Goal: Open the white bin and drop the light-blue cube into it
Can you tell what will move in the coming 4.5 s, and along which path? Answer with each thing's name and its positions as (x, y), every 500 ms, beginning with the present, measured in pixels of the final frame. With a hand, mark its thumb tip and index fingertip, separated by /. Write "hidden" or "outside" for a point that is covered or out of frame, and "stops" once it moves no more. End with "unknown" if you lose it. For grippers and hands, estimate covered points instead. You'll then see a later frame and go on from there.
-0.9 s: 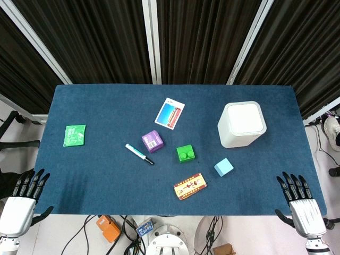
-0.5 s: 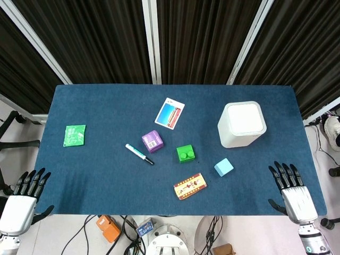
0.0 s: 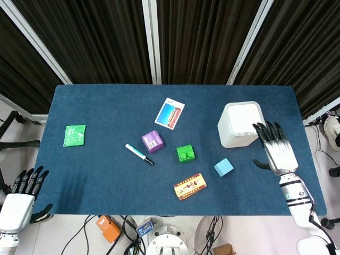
light-blue cube: (224, 167) (224, 167) (224, 167) (224, 167) (224, 167) (224, 167) (227, 168) (236, 161) (259, 127) (244, 131)
right robot hand: (253, 160)/(253, 124) (247, 160)/(246, 125) (247, 158)/(246, 123) (252, 163)/(252, 129) (240, 185)/(232, 154) (229, 181)/(222, 151) (230, 176)/(226, 158) (239, 169)/(237, 151) (259, 137)/(261, 119) (251, 133)/(253, 100)

